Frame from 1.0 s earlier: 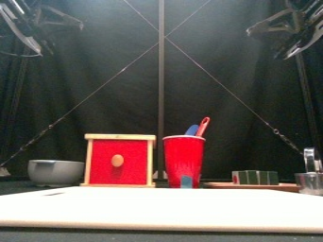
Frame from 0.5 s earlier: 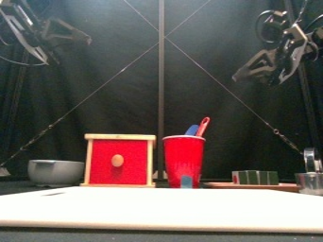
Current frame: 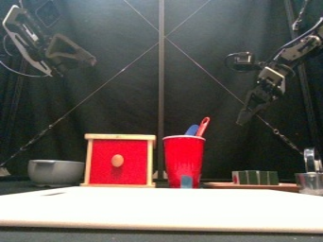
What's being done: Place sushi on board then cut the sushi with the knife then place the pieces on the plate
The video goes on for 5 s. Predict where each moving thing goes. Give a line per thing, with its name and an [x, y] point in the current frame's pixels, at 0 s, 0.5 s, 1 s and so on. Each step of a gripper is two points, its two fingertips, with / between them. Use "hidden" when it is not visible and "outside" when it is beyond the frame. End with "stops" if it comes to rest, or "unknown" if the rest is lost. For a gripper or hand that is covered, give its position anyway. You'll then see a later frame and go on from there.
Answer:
green toy sushi roll: [255, 178] [255, 178] [255, 178] [255, 178] [255, 174] [255, 167] [256, 158] [258, 137] [254, 134] [235, 140] [215, 145]
robot's left gripper: [93, 59]/[93, 59] [94, 61]/[94, 60] [94, 62]/[94, 62] [94, 62]/[94, 62] [94, 62]/[94, 62] [94, 63]/[94, 63] [94, 64]/[94, 63] [94, 64]/[94, 64] [94, 64]/[94, 63] [93, 65]/[93, 64] [92, 67]/[91, 67]
robot's right gripper: [238, 117]/[238, 118] [249, 133]/[246, 134] [252, 156]/[246, 155] [252, 164]/[246, 163] [256, 177]/[250, 176] [255, 180]/[249, 179] [254, 155]/[250, 158] [251, 129]/[254, 139] [243, 120]/[254, 137] [220, 127]/[239, 144] [193, 134]/[221, 148]

